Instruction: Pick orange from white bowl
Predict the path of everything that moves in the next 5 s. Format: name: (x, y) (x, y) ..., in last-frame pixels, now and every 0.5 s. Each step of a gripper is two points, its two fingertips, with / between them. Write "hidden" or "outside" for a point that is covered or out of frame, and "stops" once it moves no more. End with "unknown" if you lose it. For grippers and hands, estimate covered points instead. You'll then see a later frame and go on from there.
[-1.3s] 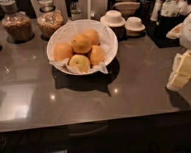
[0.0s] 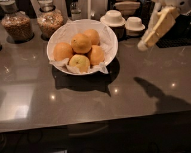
robot gripper: (141, 48)/(144, 0) (127, 41)/(129, 0) (114, 34)/(113, 0) (99, 31)/(96, 0) (89, 35)/(81, 0) (89, 43)/(80, 2) (88, 51)/(78, 10) (87, 57)/(76, 21) (88, 61)/(76, 27) (89, 65)/(76, 32) (85, 64)/(76, 35)

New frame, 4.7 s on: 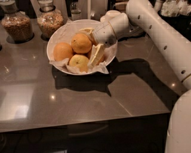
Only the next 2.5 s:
orange: (81, 44) (81, 44) (81, 44) (80, 44) (77, 42) (76, 42)
robot gripper: (90, 66)/(76, 33) (83, 62)/(76, 35) (80, 57)/(75, 36) (77, 53)/(74, 36) (75, 53)/(71, 34) (74, 52)/(69, 33)

